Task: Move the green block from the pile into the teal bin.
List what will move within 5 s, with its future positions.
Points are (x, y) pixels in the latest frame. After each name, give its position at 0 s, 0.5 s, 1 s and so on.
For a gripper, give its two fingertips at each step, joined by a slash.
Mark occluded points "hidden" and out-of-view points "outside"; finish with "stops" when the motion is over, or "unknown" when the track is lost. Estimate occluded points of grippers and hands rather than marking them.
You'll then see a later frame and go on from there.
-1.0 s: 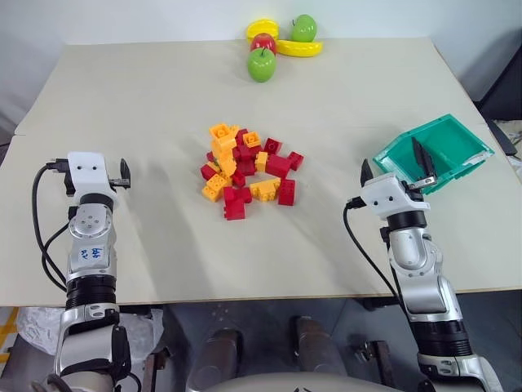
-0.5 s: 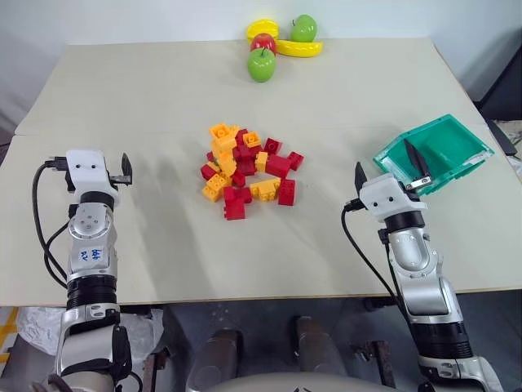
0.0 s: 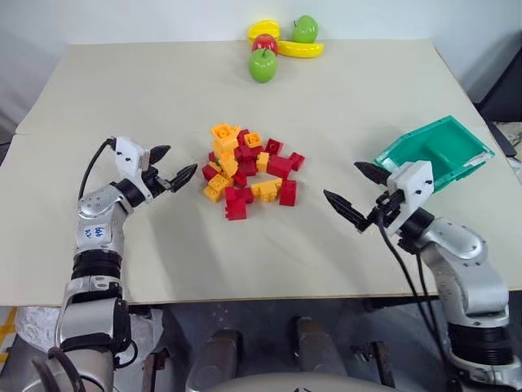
green block: hidden hidden (228, 157) (226, 157) (227, 157) (228, 157) (224, 157) (226, 159) (237, 146) (288, 155) (331, 199)
yellow stepped block: (223, 138) (228, 136) (241, 140) (277, 206) (285, 219) (287, 219) (283, 219) (284, 219) (287, 219) stops
long yellow block: (267, 189) (271, 189) (271, 189) (272, 187) (273, 187) (274, 187) (271, 187) (273, 185) (275, 185) stops
yellow square block: (223, 150) (228, 149) (237, 151) (250, 167) (253, 171) (254, 171) (250, 171) (248, 174) (253, 176) (254, 176) hidden
small yellow block: (228, 165) (232, 164) (233, 166) (231, 172) (232, 173) (233, 173) (232, 181) (230, 188) (232, 189) (233, 189) hidden
left gripper: (170, 146)/(197, 164) (188, 136)/(195, 145) (228, 131)/(228, 135) (236, 136)/(237, 139) (215, 127)/(222, 135) (202, 132)/(218, 150) (223, 144)/(241, 166) (224, 148)/(235, 168) (234, 139)/(241, 155) (283, 148)/(289, 165) (329, 180)/(332, 204)
right gripper: (323, 190)/(354, 163) (333, 189)/(358, 157) (334, 185)/(360, 153) (339, 177)/(368, 143) (336, 173)/(364, 138) (329, 169)/(355, 135) (330, 177)/(358, 144) (334, 176)/(365, 144) (343, 173)/(375, 142) (363, 177)/(399, 147) (382, 202)/(419, 171)

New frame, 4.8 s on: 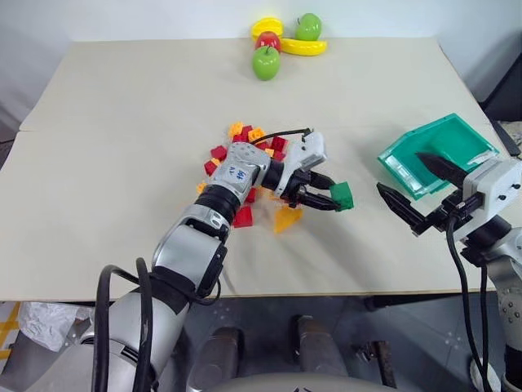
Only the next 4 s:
green block: (342, 196) (315, 203) (314, 202) (313, 200) (337, 191) (398, 167) (430, 155) (437, 155) (437, 157)
left gripper: (338, 186)/(341, 206) (316, 171)/(318, 201) (275, 173)/(277, 206) (235, 175)/(237, 212) (234, 173)/(236, 212) (272, 164)/(274, 204) (281, 151)/(287, 189) (234, 153)/(243, 186) (189, 171)/(201, 200)
right gripper: (377, 184)/(415, 154) (391, 229)/(426, 198) (353, 223)/(378, 194) (315, 218)/(331, 190) (325, 200)/(337, 179) (385, 169)/(399, 156) (410, 150)/(425, 140) (381, 184)/(398, 160) (362, 221)/(378, 188)

